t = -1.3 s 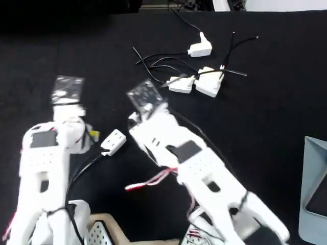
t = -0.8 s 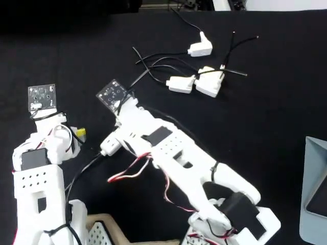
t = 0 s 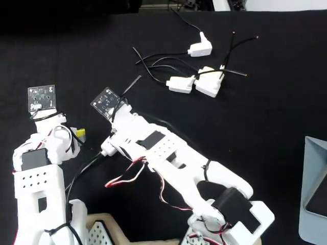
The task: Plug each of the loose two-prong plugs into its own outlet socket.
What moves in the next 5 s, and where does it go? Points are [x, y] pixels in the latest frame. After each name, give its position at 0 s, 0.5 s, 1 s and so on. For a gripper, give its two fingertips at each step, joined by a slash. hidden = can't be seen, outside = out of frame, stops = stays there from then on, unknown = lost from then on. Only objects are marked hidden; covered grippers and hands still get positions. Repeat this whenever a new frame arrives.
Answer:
white outlet socket with black cord: [112, 143] [113, 144] [112, 143] [160, 107] [177, 96] [175, 100] stops
left gripper: [82, 134]/[61, 137] [82, 134]/[61, 137] [82, 134]/[61, 137] [83, 134]/[61, 137] [82, 134]/[61, 138] [82, 135]/[62, 139] [85, 143]/[68, 146] [87, 151]/[73, 153] [88, 158]/[76, 157] [86, 163]/[76, 161] [86, 164]/[77, 162]
right gripper: [114, 137]/[121, 131] [115, 140]/[123, 134] [115, 136]/[122, 131] [163, 103]/[171, 100] [180, 96]/[193, 94] [178, 110]/[197, 107] [178, 123]/[198, 122] [178, 136]/[199, 137] [184, 145]/[199, 146] [193, 156]/[200, 155] [195, 158]/[200, 157]

